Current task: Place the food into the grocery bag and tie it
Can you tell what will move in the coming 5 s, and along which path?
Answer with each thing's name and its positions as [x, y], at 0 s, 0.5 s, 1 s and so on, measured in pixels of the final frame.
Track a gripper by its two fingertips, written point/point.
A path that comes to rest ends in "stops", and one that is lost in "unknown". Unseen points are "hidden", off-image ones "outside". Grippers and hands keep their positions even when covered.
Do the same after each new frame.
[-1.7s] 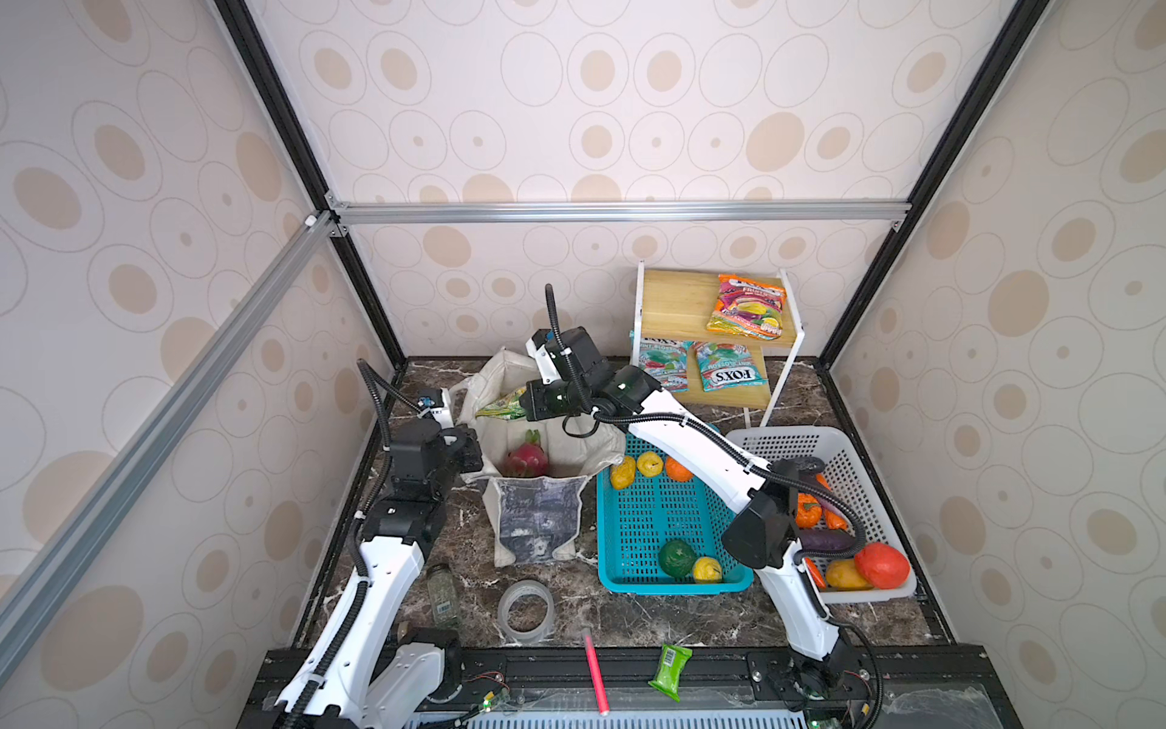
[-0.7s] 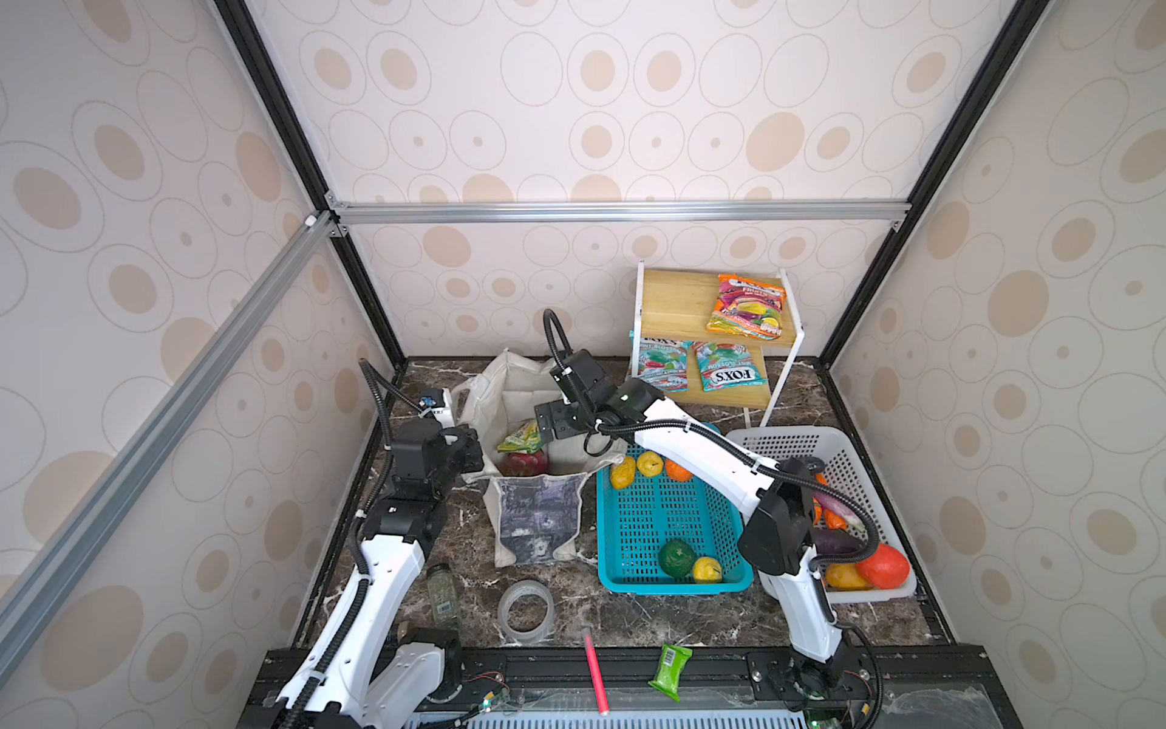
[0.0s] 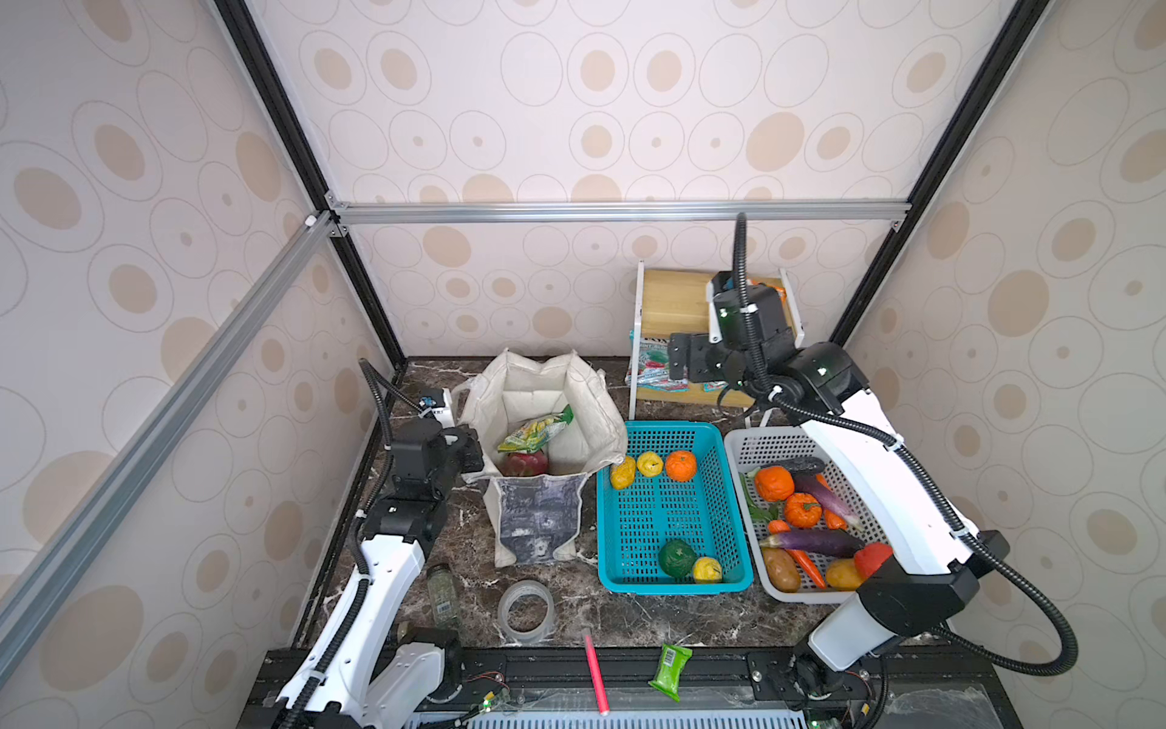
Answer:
orange-pink candy packet: [747, 306] [747, 306] [743, 306] [725, 304] [714, 304] [712, 304] [712, 304] [713, 305] [714, 306] [713, 306] [714, 316]
robot's right gripper: [669, 344]/[724, 340] [721, 303]/[776, 307] [722, 313]/[774, 315] [686, 318]/[735, 316] [703, 312]/[753, 319] [710, 330]/[737, 342] [716, 324]/[736, 336] [723, 331]/[726, 333] [739, 330]/[748, 335] [731, 327]/[741, 333] [735, 330]/[735, 330]

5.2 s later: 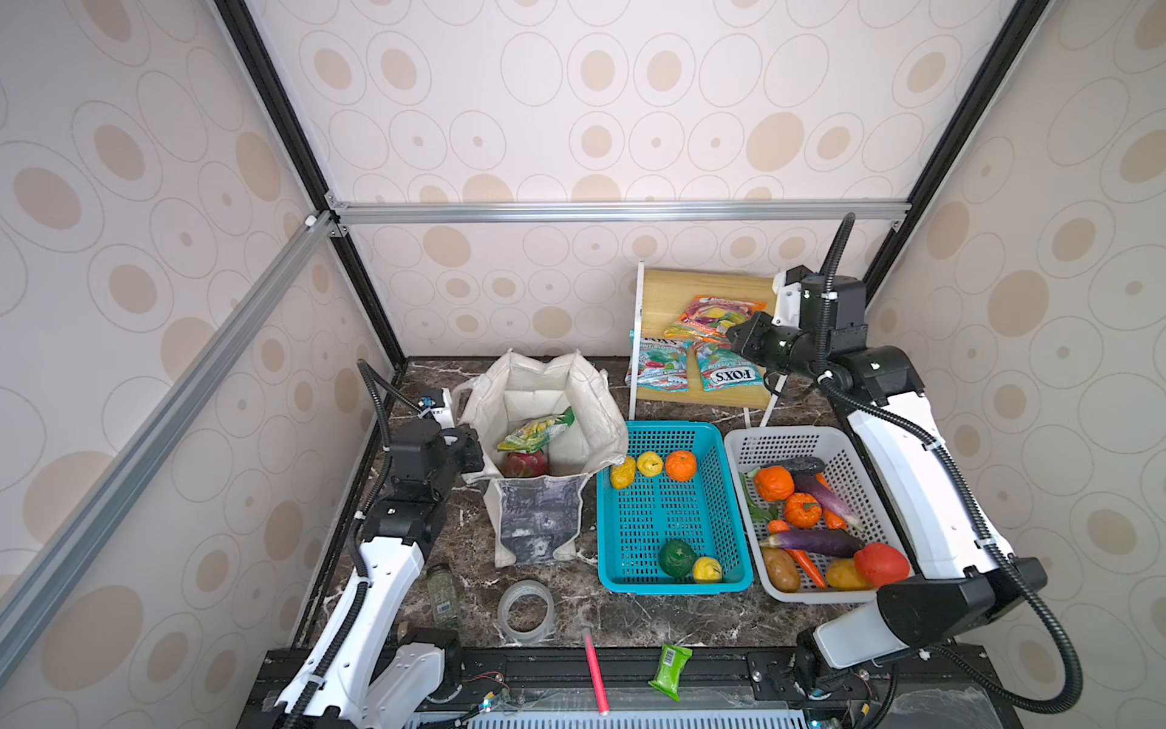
cream canvas grocery bag: [537, 452] [537, 452] [537, 452] [537, 452] [537, 452] [536, 449] [525, 426] [527, 438] stops
orange-pink candy packet: [714, 321] [643, 359] [565, 405] [544, 445] [560, 461] [560, 460] [541, 464] [539, 472] hidden hidden hidden
robot's left gripper: [465, 427]/[466, 427] [465, 427]/[466, 427] [465, 427]/[466, 427] [464, 427]/[466, 427] [465, 427]/[466, 427] [465, 427]/[466, 427] [469, 397]/[471, 397] [471, 417]/[472, 416] stops
robot's right gripper: [733, 327]/[733, 327] [667, 347]/[667, 347] [552, 386]/[553, 386] [548, 453]/[548, 453] [559, 441]/[603, 429] [589, 442]/[624, 440] [556, 411]/[556, 411] [578, 422]/[579, 422] [618, 399]/[667, 407] [757, 432]/[814, 448] [788, 464]/[820, 497]

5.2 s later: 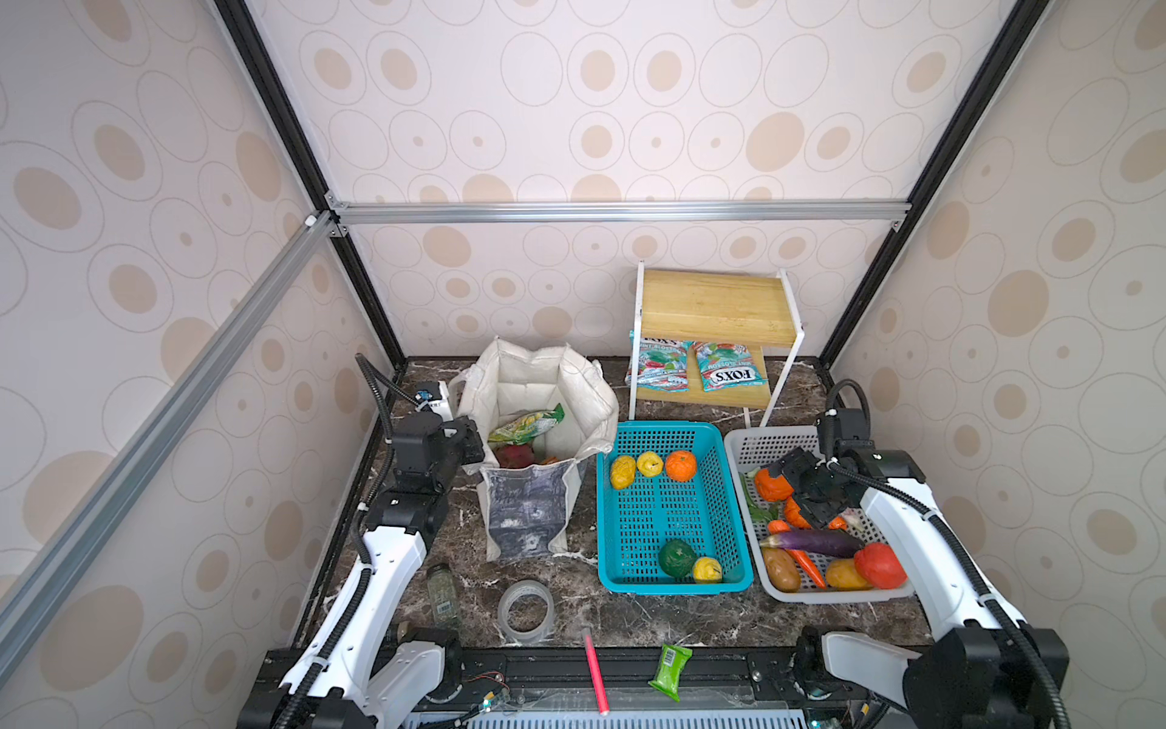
purple eggplant: [814, 541] [814, 541] [814, 541] [810, 536] [805, 516] [791, 479] [765, 443] [641, 382] [545, 390] [539, 432] [524, 431]
red tomato: [882, 565] [882, 565] [881, 565] [870, 566] [834, 569] [803, 569] [802, 569] [802, 569] hidden [802, 569] hidden
brown potato: [782, 569] [782, 569] [782, 569] [779, 569] [773, 563] [768, 551] [767, 549] [767, 549] hidden hidden hidden
robot's right gripper: [776, 473]/[802, 508] [770, 496]/[790, 530] [770, 520]/[787, 552] [768, 530]/[776, 548] [775, 518]/[781, 532] [783, 489]/[790, 501] [744, 455]/[753, 463] [612, 409]/[623, 410] [528, 431]/[539, 430] [533, 463]/[544, 462] [532, 453]/[571, 444]

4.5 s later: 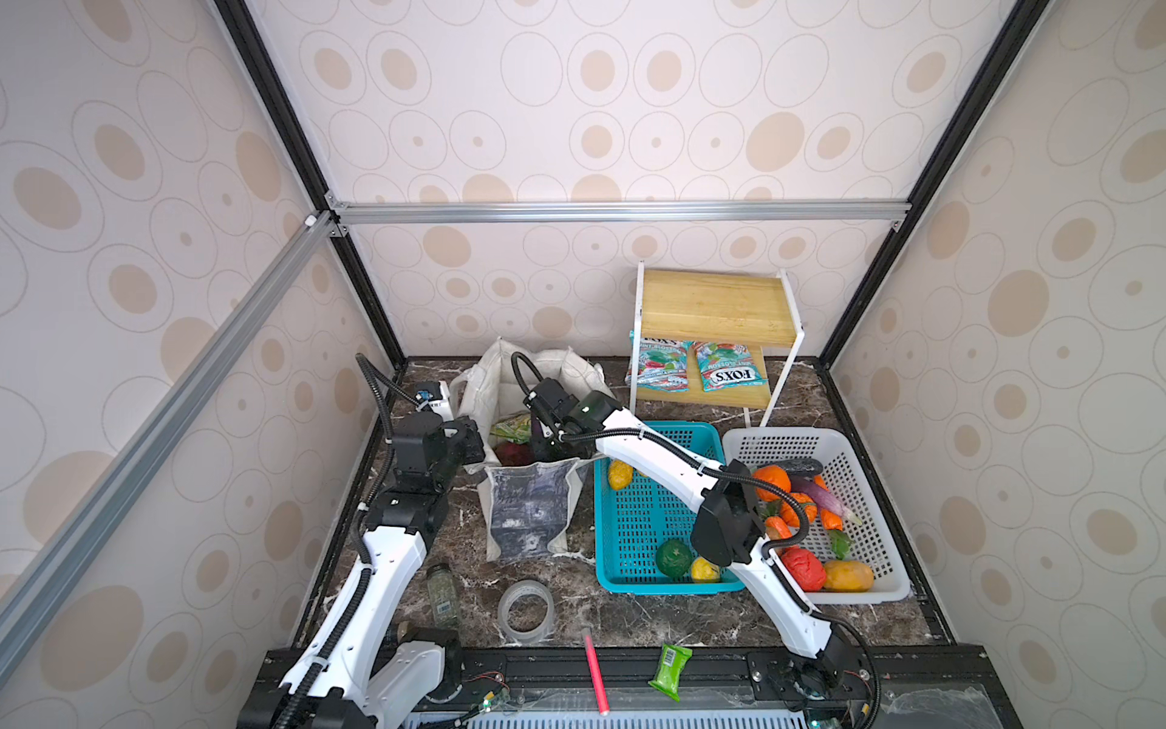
purple eggplant: [539, 432] [524, 431] stops
robot's right gripper: [533, 463]/[544, 462] [532, 453]/[571, 444] [566, 414]/[619, 405] [674, 427]/[729, 432] [743, 448]/[796, 468] [771, 508]/[820, 537] [784, 544]/[830, 576] [776, 555]/[817, 585] stops

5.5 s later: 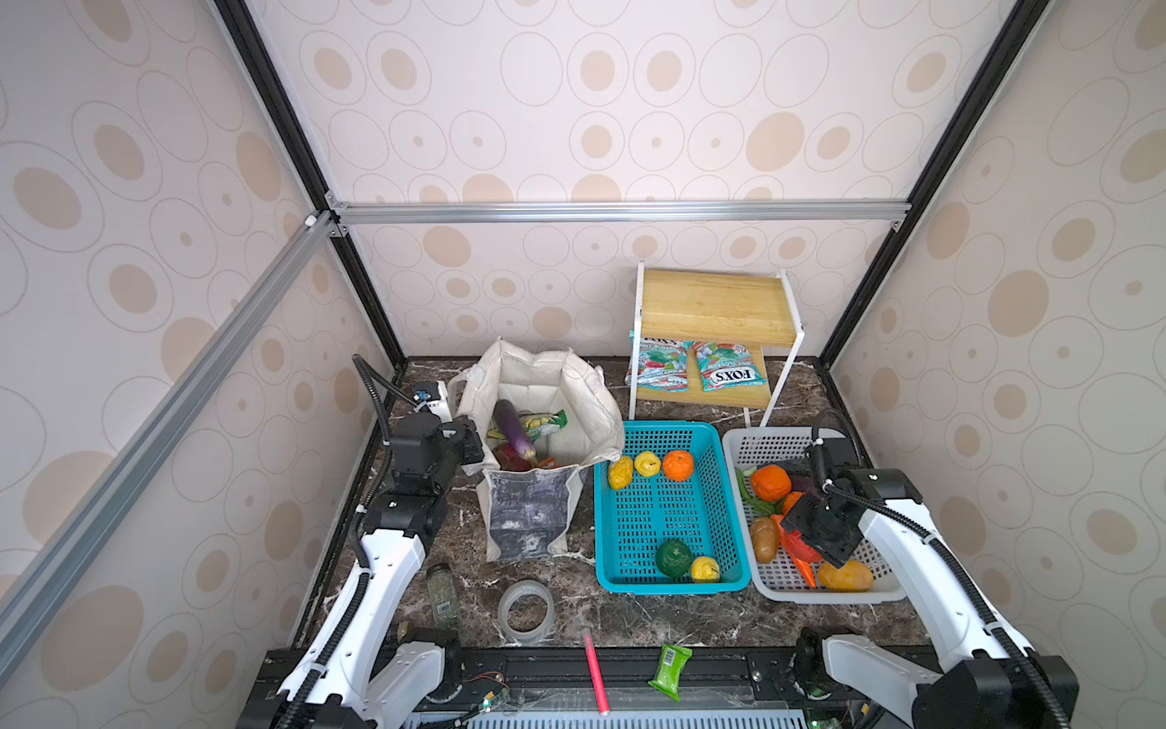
red tomato: [807, 541] [788, 504] [740, 456] [624, 415] [563, 431] [556, 447] stops
robot's right gripper: [793, 530]/[822, 553] [794, 493]/[822, 516] [729, 444]/[758, 461] [583, 396]/[615, 403] [541, 442]/[570, 445] [527, 449]/[573, 448] [544, 424]/[597, 413] [597, 427]/[637, 427] [589, 434]/[589, 434] [576, 429]/[584, 428] [585, 424]/[589, 424]

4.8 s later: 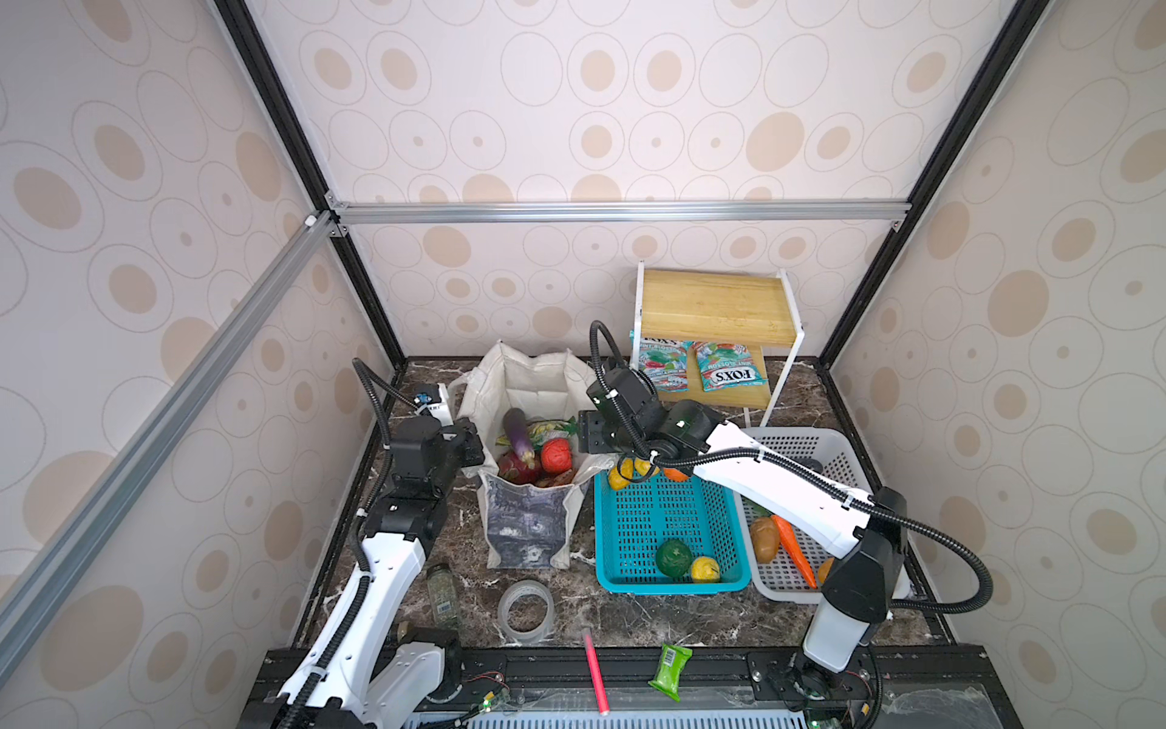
robot's left gripper: [464, 420]/[465, 420] [464, 413]/[481, 409] [406, 401]/[439, 372] [450, 481]/[435, 443] [468, 469]/[444, 437] [481, 449]/[465, 432] [439, 404]/[438, 403] [429, 373]/[429, 371] [429, 389]/[431, 387] [434, 400]/[437, 399] [434, 404]/[436, 403]
robot's right gripper: [574, 424]/[607, 423] [583, 416]/[585, 416] [596, 420]/[597, 420] [602, 423]/[603, 423] [602, 423]/[603, 423] [603, 423]/[604, 423] [604, 422]/[605, 422] [593, 419]/[613, 418] [639, 402]/[685, 414] [634, 447]/[659, 467] [588, 447]/[598, 461]

